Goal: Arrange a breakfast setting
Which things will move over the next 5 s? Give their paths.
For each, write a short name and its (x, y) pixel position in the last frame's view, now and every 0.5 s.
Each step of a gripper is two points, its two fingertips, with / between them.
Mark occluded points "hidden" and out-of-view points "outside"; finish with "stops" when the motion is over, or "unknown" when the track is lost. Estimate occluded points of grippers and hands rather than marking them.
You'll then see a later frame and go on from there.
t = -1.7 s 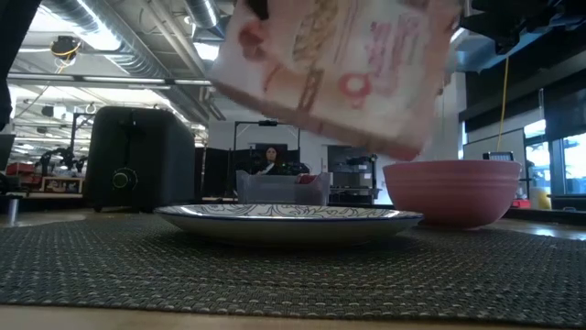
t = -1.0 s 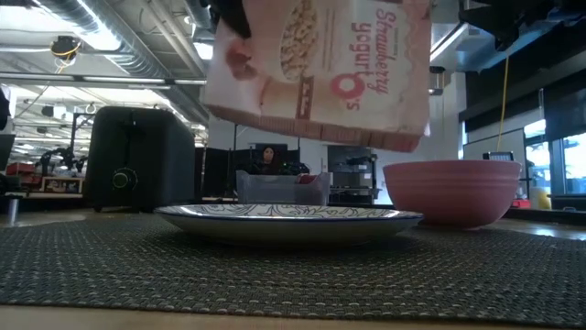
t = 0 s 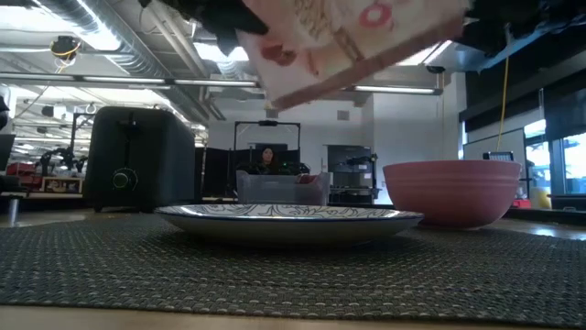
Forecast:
pink strawberry yogurt cereal box: (344, 16) (338, 13) (332, 10) (337, 12) (366, 27) (396, 42) (423, 92) (427, 141) (419, 143) stops
robot's left gripper: (268, 42)/(267, 32) outside outside outside (283, 9)/outside (263, 26)/(264, 9) (261, 31)/(263, 15) stops
robot's right gripper: (460, 14)/(444, 36) outside/(434, 6) outside outside outside (435, 10)/(436, 11) (450, 59)/(452, 59) (446, 109)/(448, 109) (439, 123)/(441, 123) (436, 124)/(443, 124) (430, 101)/(440, 103)

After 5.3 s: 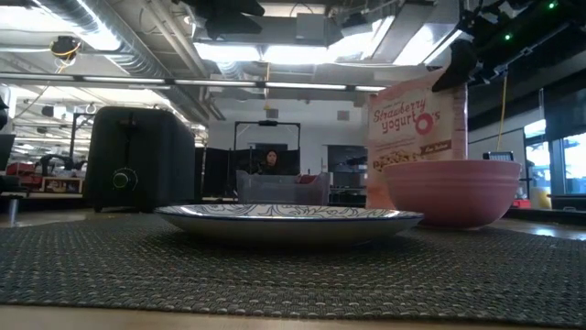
robot's left gripper: (262, 30)/(264, 14) (262, 30)/(263, 14) (262, 30)/(264, 15) (276, 48)/(277, 32) (279, 52)/(280, 36) (225, 63)/(238, 51) (159, 80)/(177, 75) (158, 108)/(177, 104) (159, 115)/(174, 114) (156, 119)/(171, 118) (157, 120)/(169, 120)
robot's right gripper: (431, 90)/(441, 91) (428, 69)/(438, 72) (424, 58)/(434, 62) (421, 16)/(417, 32) (421, 8)/(409, 25) (420, 20)/(405, 34) (417, 29)/(402, 42) stops

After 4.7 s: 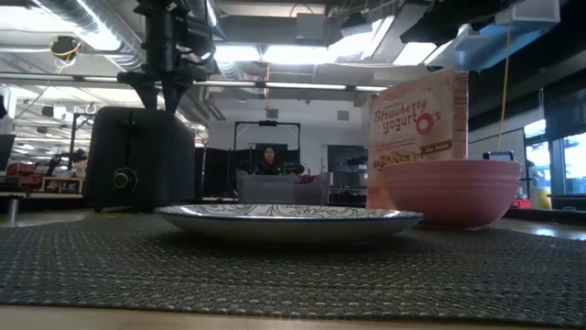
robot's left gripper: (156, 120)/(171, 120) (160, 120)/(168, 120) (160, 119)/(167, 119) (166, 89)/(172, 89) (169, 80)/(175, 79) (163, 80)/(170, 80) (135, 56)/(141, 53) (112, 91)/(115, 91) (102, 93)/(103, 93) (112, 52)/(113, 46) (139, 10)/(142, 6)
robot's right gripper: (417, 28)/(402, 42) (418, 27)/(402, 41) (417, 27)/(402, 41) (416, 25)/(402, 40) (416, 25)/(402, 40) (417, 25)/(402, 40) (395, 17)/(382, 32) (368, 16)/(359, 29) (326, 15)/(323, 26) (220, 23)/(229, 29) (116, 71)/(138, 77)

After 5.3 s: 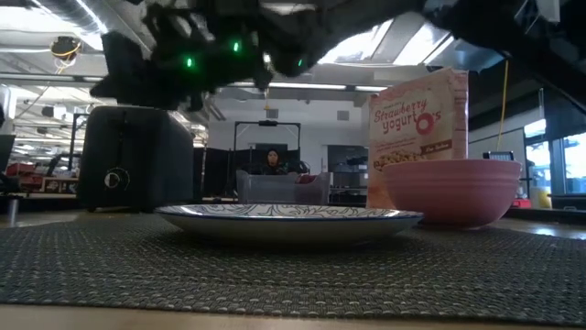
robot's left gripper: (144, 4)/(148, 1) (158, 12)/(162, 11) (168, 19)/(172, 18) (168, 20)/(172, 19) (168, 22)/(172, 21) (179, 53)/(187, 51) (165, 90)/(177, 89) (158, 114)/(172, 112) (160, 121)/(170, 121) (164, 121)/(167, 121) (170, 82)/(173, 81)
robot's right gripper: (95, 95)/(119, 102) (104, 125)/(125, 133) (111, 126)/(131, 134) (99, 126)/(120, 135) (99, 114)/(119, 124) stops

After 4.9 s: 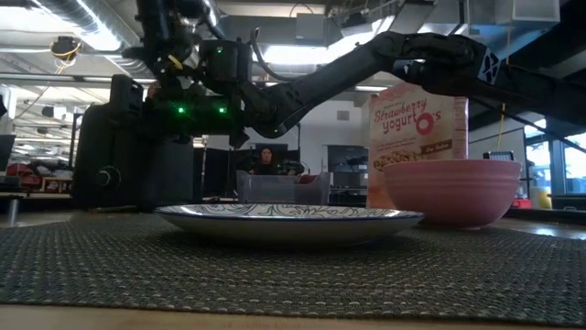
bagel half: (159, 99) (156, 56) (151, 22) (165, 10) (199, 12) (236, 47) (274, 109) (284, 165) (280, 191) (278, 207) (278, 208)
robot's left gripper: (169, 92)/(172, 91) (166, 49)/(169, 48) (153, 11)/(155, 9) outside outside (230, 29)/(229, 26) (264, 91)/(263, 90) (278, 153)/(277, 153) (274, 162)/(268, 162) (238, 93)/(229, 83) (188, 67)/(172, 56)
robot's right gripper: (100, 109)/(120, 118) (97, 104)/(118, 114) (136, 6)/(155, 22) outside outside outside outside outside outside/(448, 15) outside/(417, 18) (298, 50)/(310, 60)

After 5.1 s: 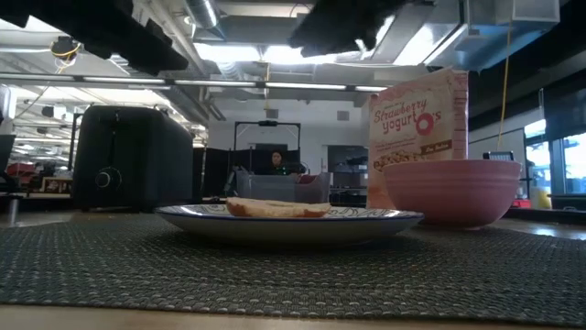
small red container: (307, 186) (307, 186) (307, 186) (307, 186) (307, 186) (307, 186) (307, 186) (307, 186) (308, 186) (303, 171) (296, 151)
robot's left gripper: (185, 65)/(169, 54) (178, 58)/(160, 48) (176, 62)/(158, 54) (177, 60)/(159, 51) (178, 57)/(161, 47) (182, 46)/(166, 35) stops
robot's right gripper: (290, 47)/(301, 58) (280, 47)/(294, 57) (289, 26)/(309, 41) (287, 81)/(306, 87) (288, 105)/(308, 107) (284, 131)/(306, 133) (292, 158)/(313, 157) (294, 179)/(315, 176) (295, 192)/(315, 188) (289, 177)/(306, 174) (279, 128)/(296, 127)

